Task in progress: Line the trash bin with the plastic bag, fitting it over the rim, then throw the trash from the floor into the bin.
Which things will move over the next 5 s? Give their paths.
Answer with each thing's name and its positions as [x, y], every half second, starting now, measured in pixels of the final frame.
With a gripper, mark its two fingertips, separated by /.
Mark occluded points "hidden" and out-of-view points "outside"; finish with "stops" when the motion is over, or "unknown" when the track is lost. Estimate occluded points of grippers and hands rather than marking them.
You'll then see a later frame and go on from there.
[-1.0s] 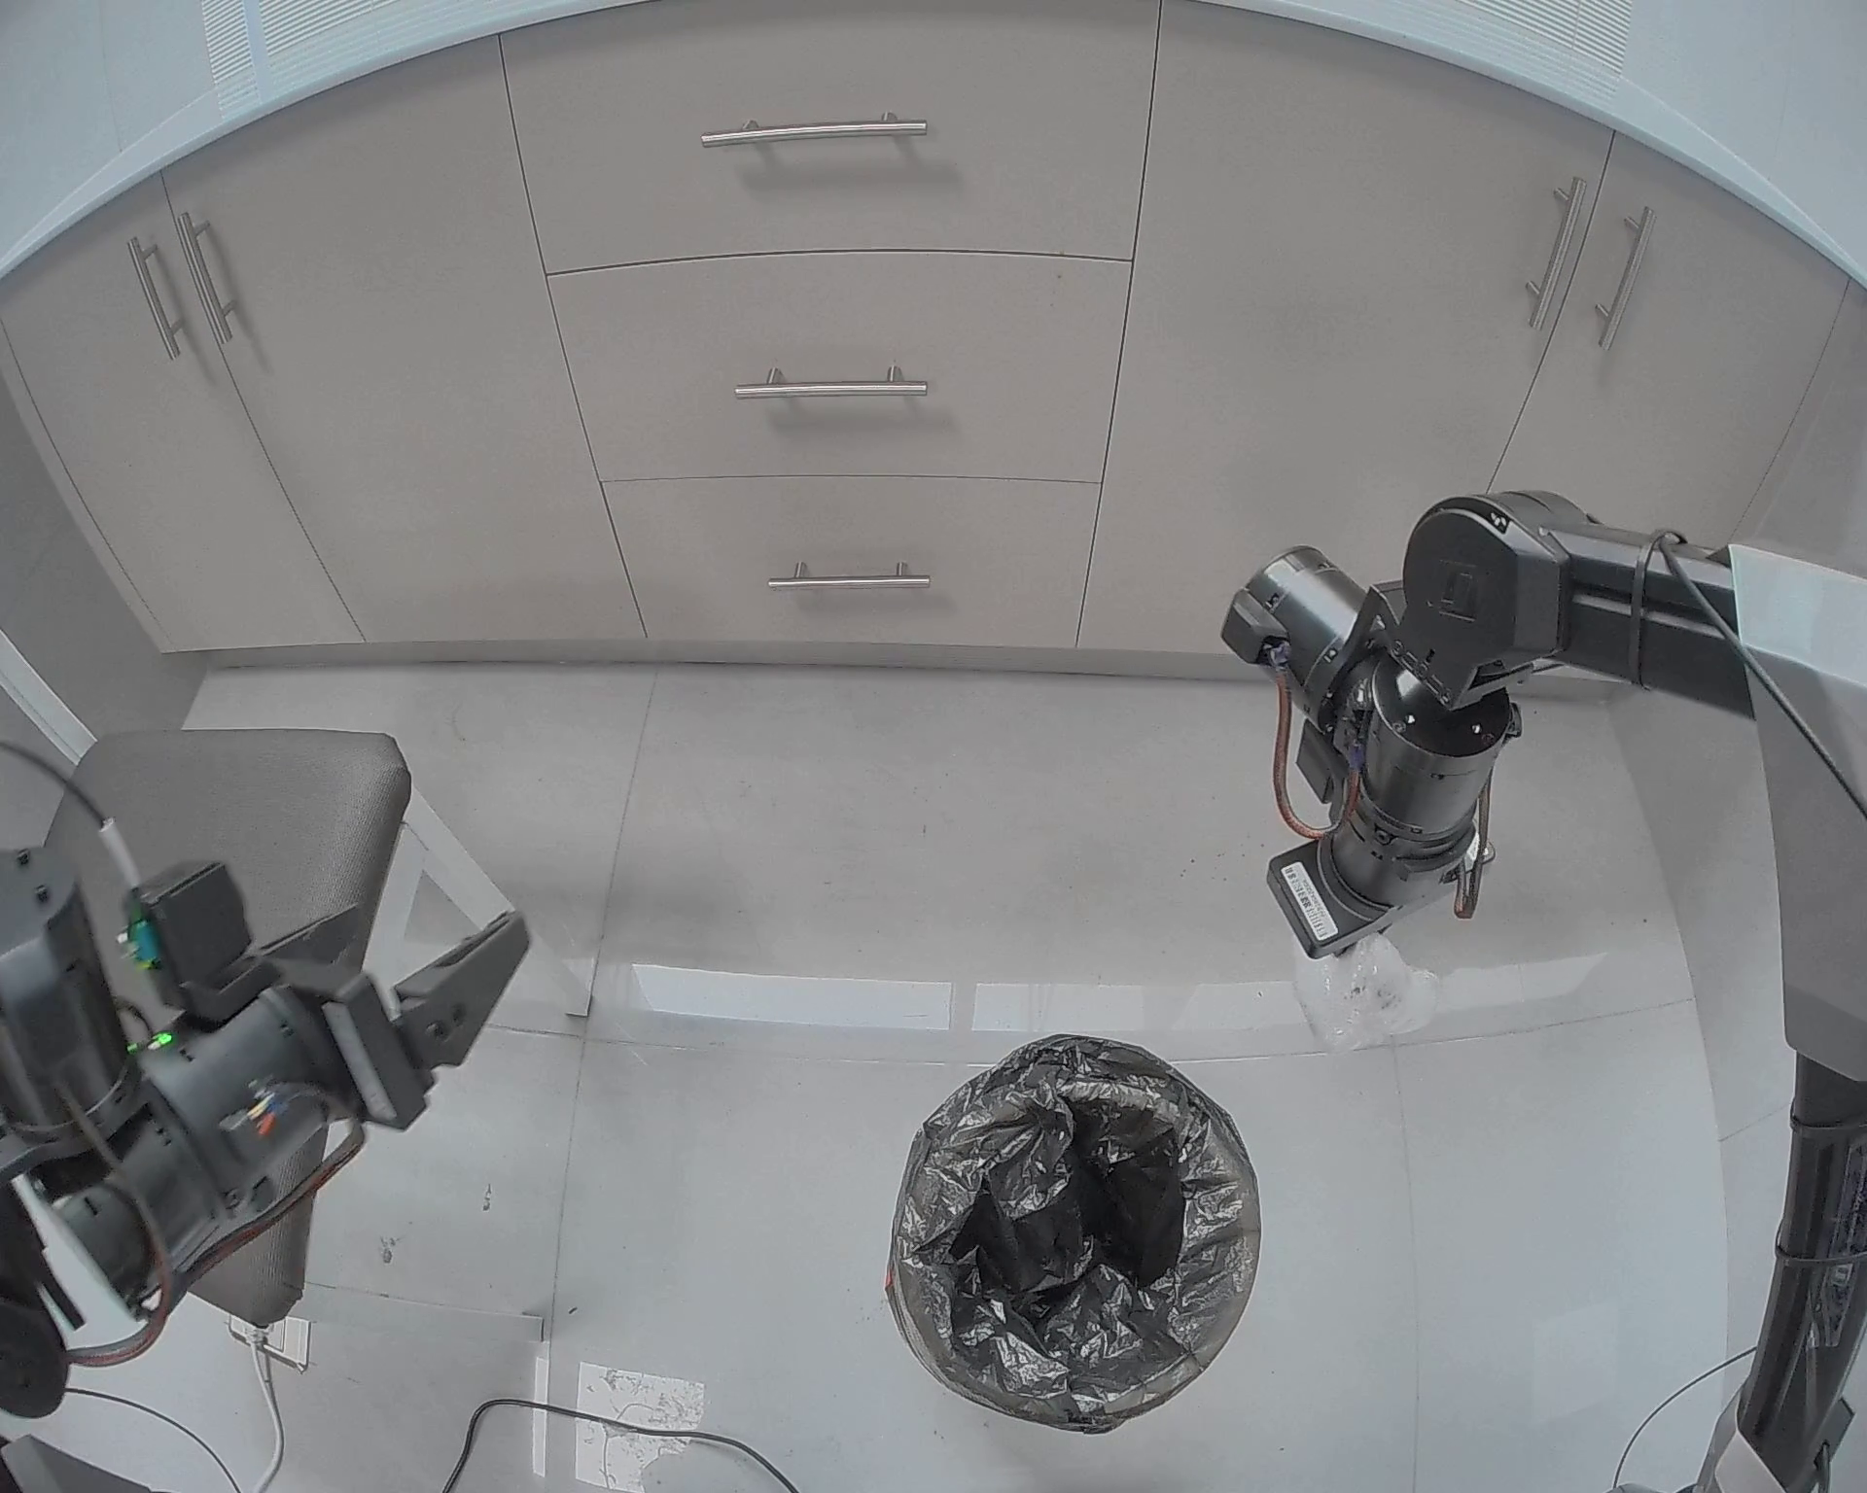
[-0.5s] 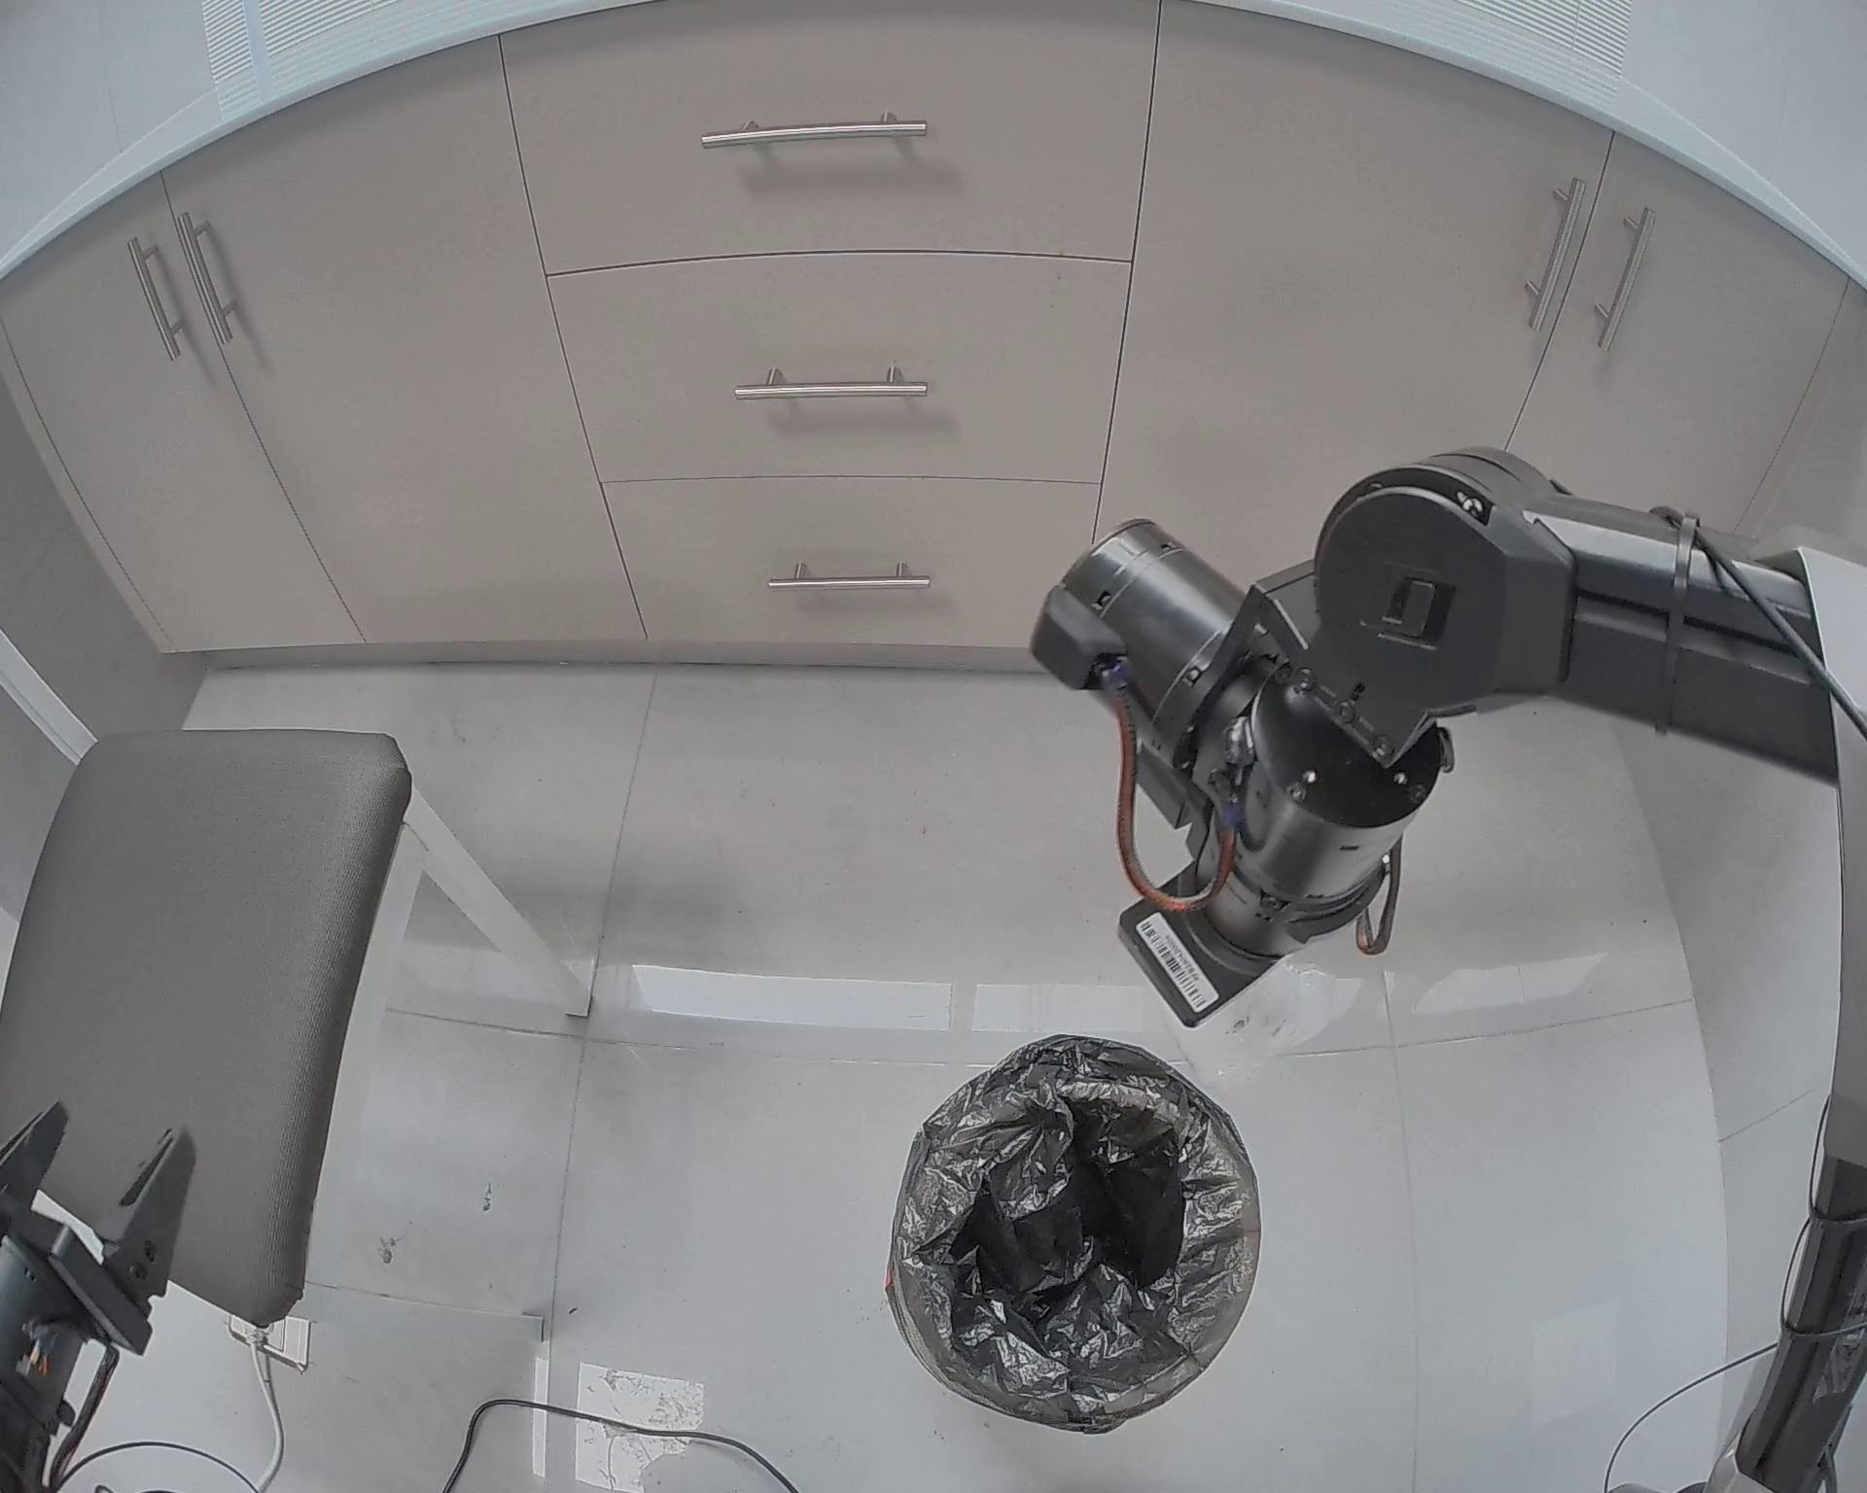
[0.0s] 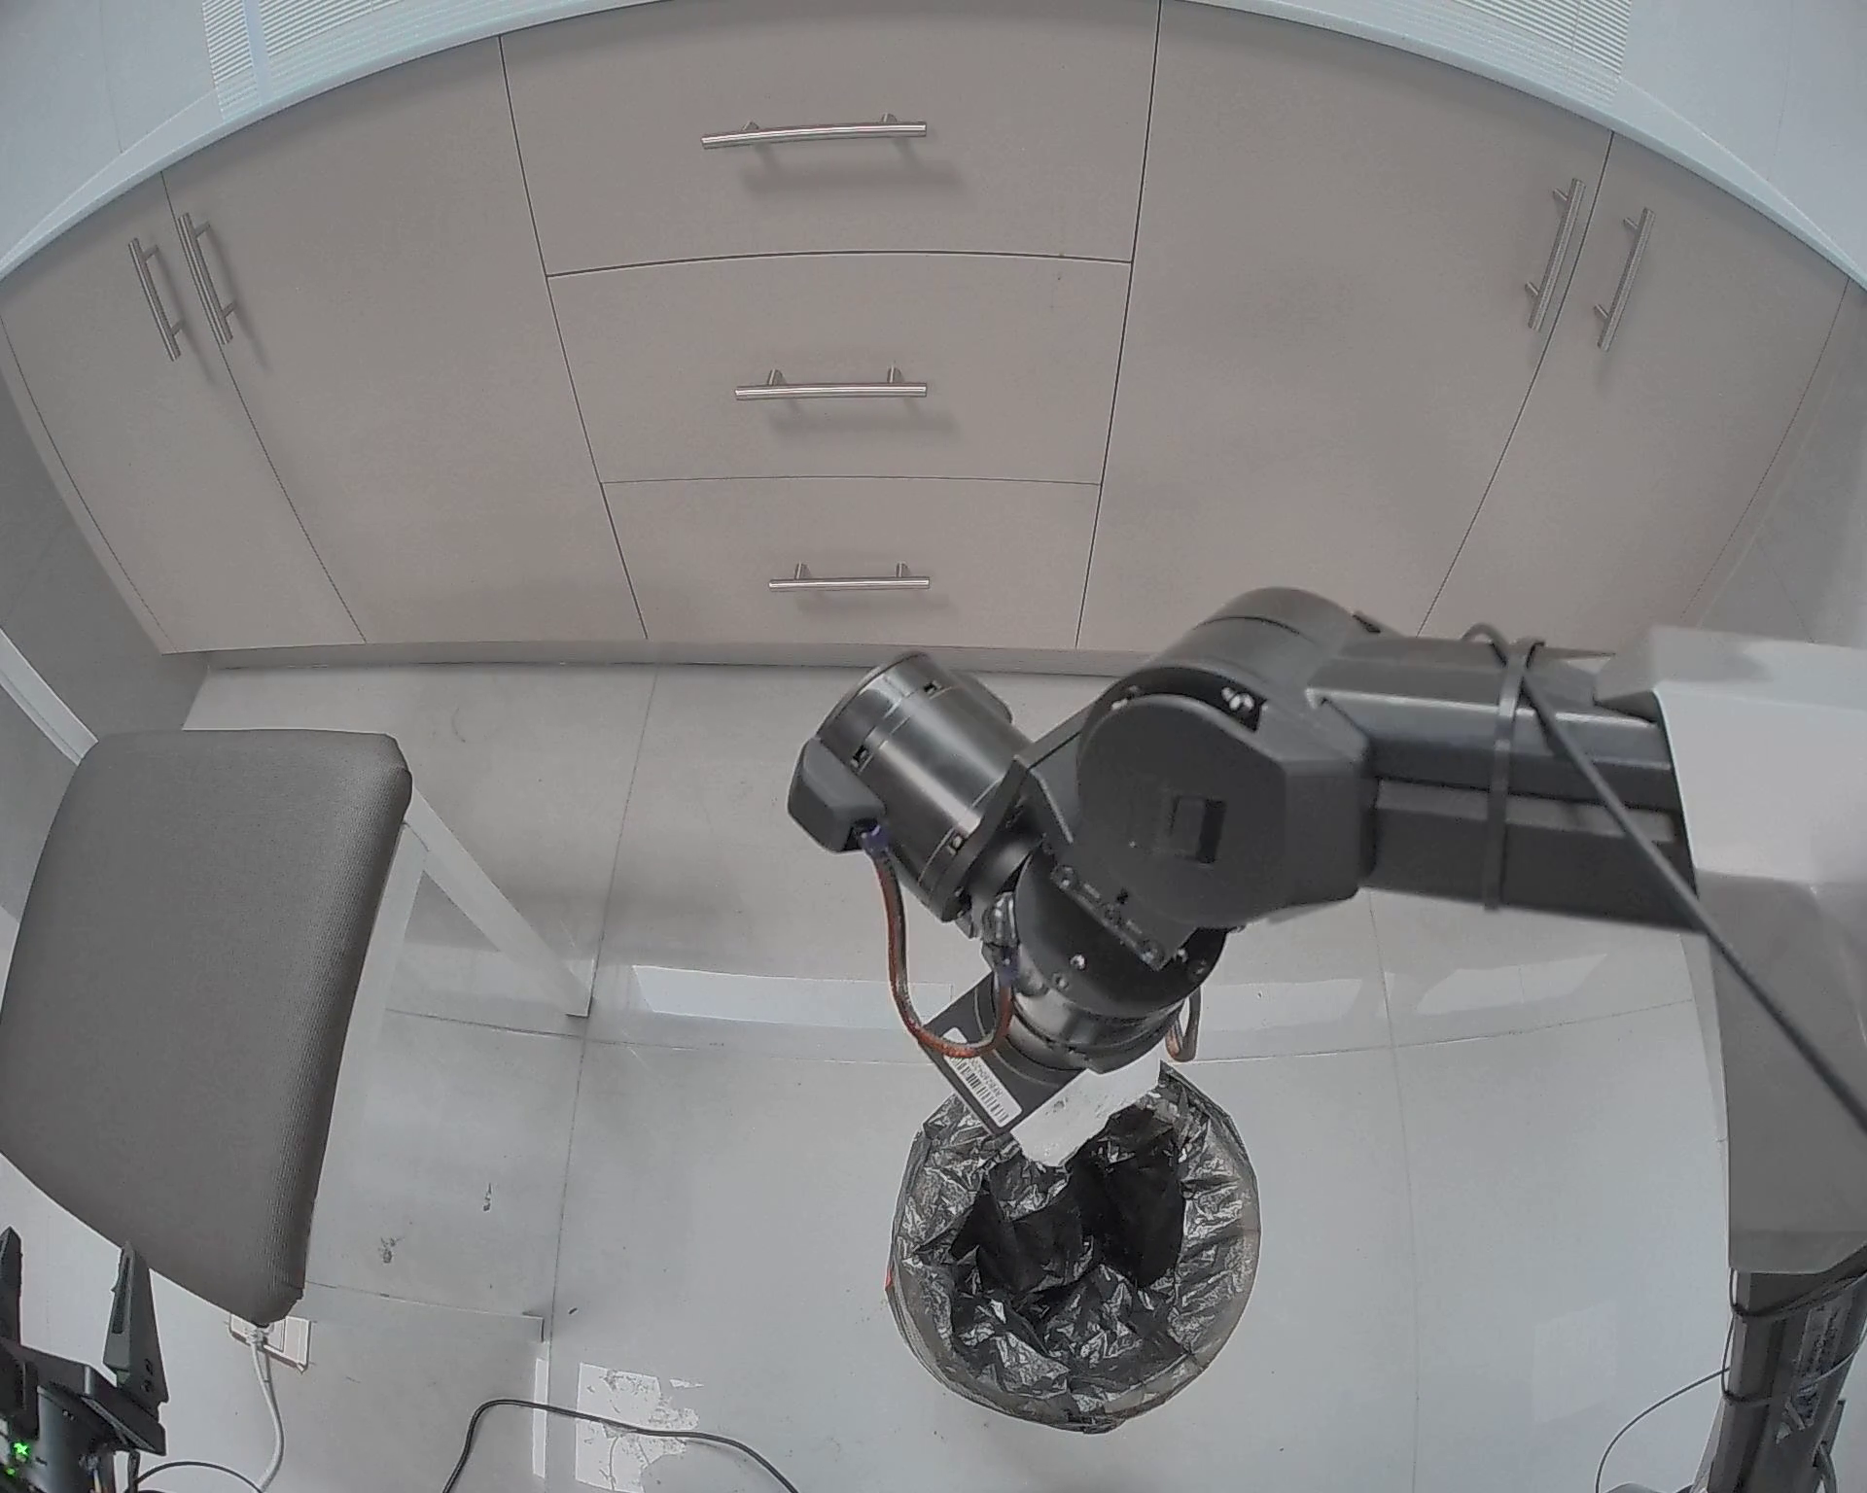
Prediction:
crumpled white plastic wrap: [1079, 1102] [1056, 1158] [1066, 1174] [1075, 1191] [1081, 1212] [1047, 1258] stops
robot's left gripper: [15, 1239]/[131, 1252] [74, 1249]/[188, 1286] [70, 1245]/[191, 1290] [58, 1244]/[187, 1291] [45, 1244]/[165, 1283] [56, 1247]/[175, 1290] [82, 1249]/[220, 1328] stops
robot's right gripper: [1038, 1036]/[1058, 1020] [1011, 1101]/[1029, 1085] [993, 1155]/[1010, 1141] [1045, 1151]/[1061, 1138] [1051, 1177]/[1066, 1164] [992, 1227]/[1105, 1134] [985, 1190]/[1102, 1092] [1004, 1088]/[1132, 979] [1312, 884]/[1459, 780] [1770, 821]/[1862, 688] outside

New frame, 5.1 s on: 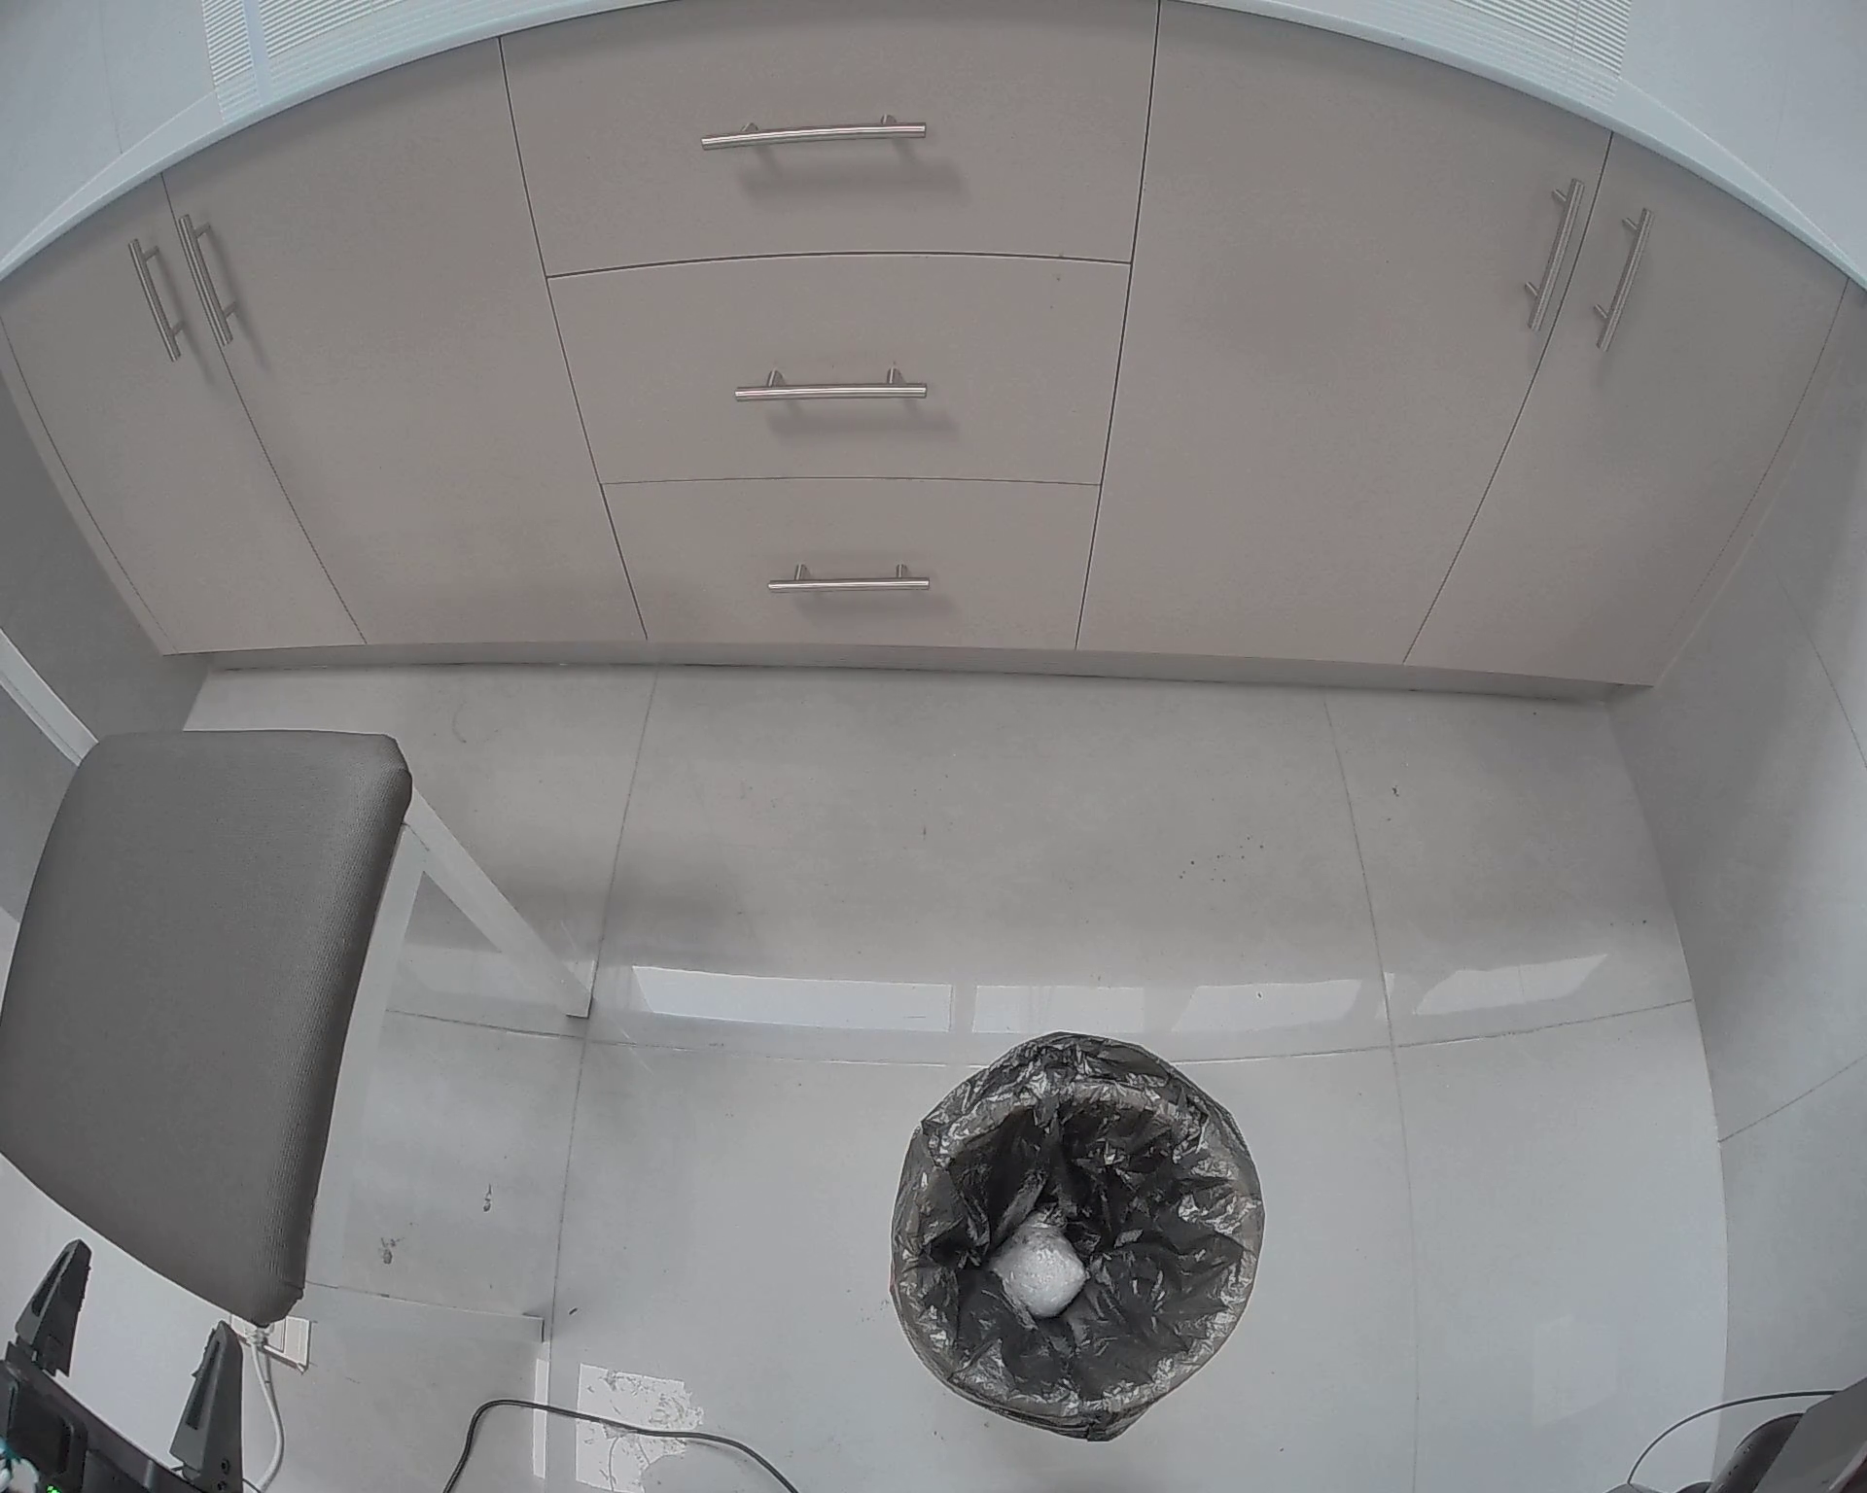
robot's right gripper: outside [1777, 723]/outside [1540, 751]/[1693, 690] [1562, 813]/[1706, 713] [1752, 721]/outside outside outside outside outside outside [1765, 1258]/[1846, 1194]

